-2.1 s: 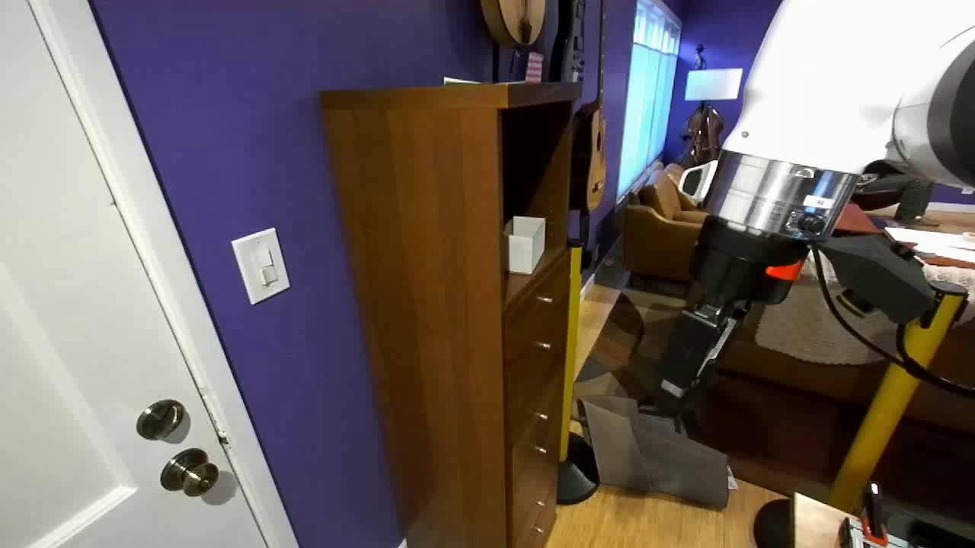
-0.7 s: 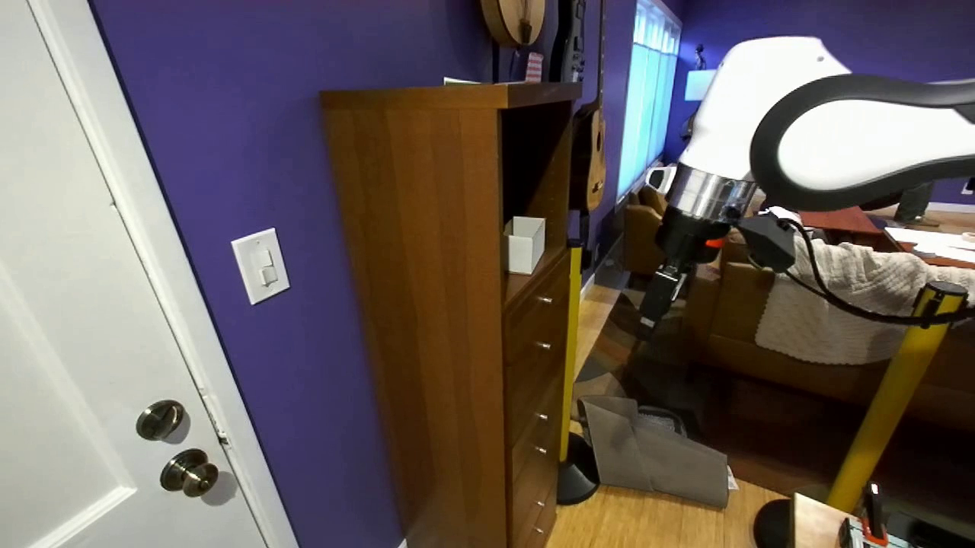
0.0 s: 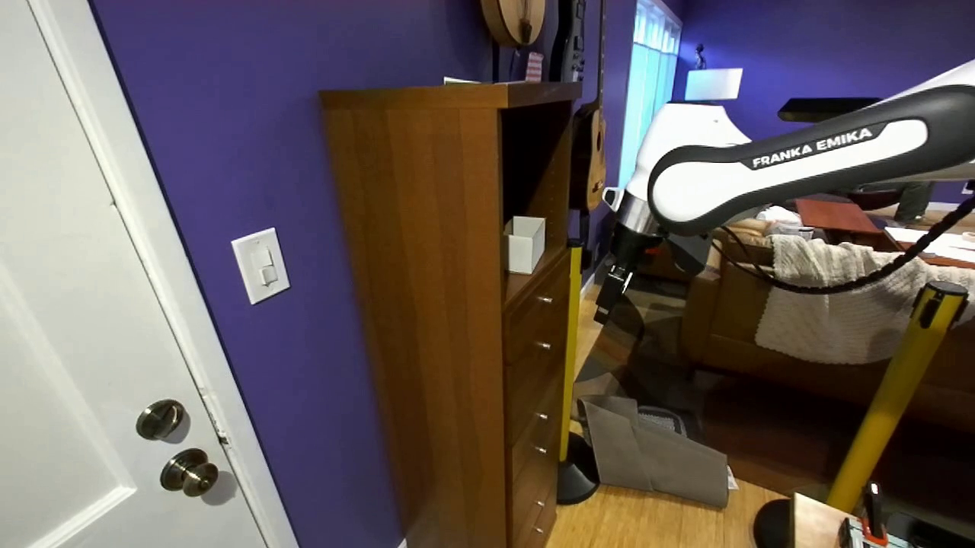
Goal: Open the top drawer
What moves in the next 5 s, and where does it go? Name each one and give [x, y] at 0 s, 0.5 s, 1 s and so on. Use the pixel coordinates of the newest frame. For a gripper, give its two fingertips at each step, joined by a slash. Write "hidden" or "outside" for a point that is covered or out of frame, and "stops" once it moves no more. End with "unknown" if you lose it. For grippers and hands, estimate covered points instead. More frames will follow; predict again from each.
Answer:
wooden drawer with metal knob: [530, 312] [530, 312] [530, 312] [530, 312] [530, 312] [530, 312] [530, 312] [530, 312] [530, 312] [536, 314] [551, 318]
gripper: [616, 299]/[602, 322] [611, 291]/[598, 313] [609, 291]/[596, 313] [602, 290]/[590, 313] [591, 293]/[578, 314] [573, 291]/[560, 309] [560, 294]/[550, 306] [553, 302]/[549, 306] [553, 304]/[551, 306] [570, 306]/[568, 309] [607, 315]/[605, 318]

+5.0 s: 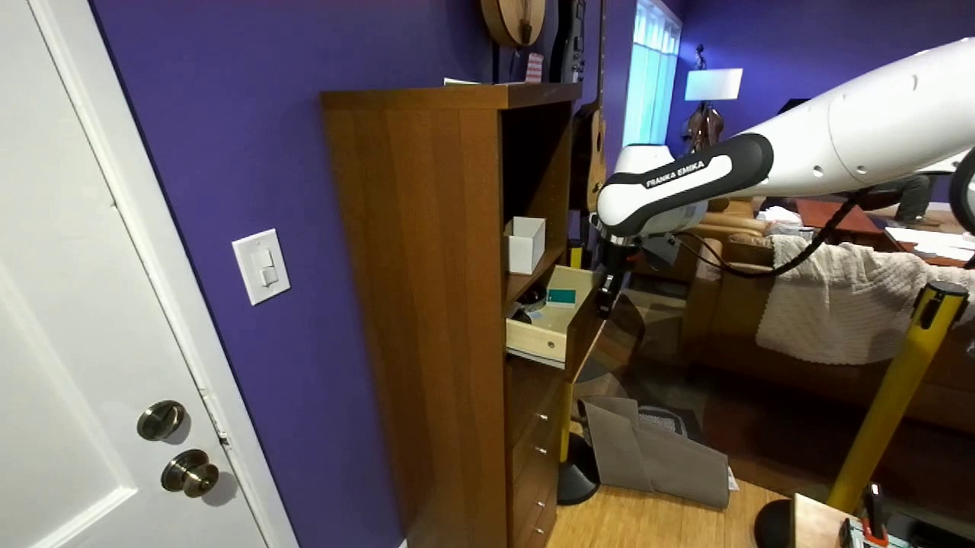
wooden drawer with metal knob: [551, 318] [565, 320] [570, 321] [570, 321] [570, 321] [570, 321] [570, 321] [570, 321] [574, 322] [580, 324] [586, 326]
gripper: [607, 315]/[605, 318] [640, 326]/[638, 331] [661, 334]/[658, 351] [676, 305]/[671, 324] [658, 255]/[651, 270] [615, 266]/[603, 282] [605, 280]/[593, 297] [605, 287]/[594, 304] [621, 295]/[610, 314] [638, 297]/[625, 316] [639, 294]/[625, 313]

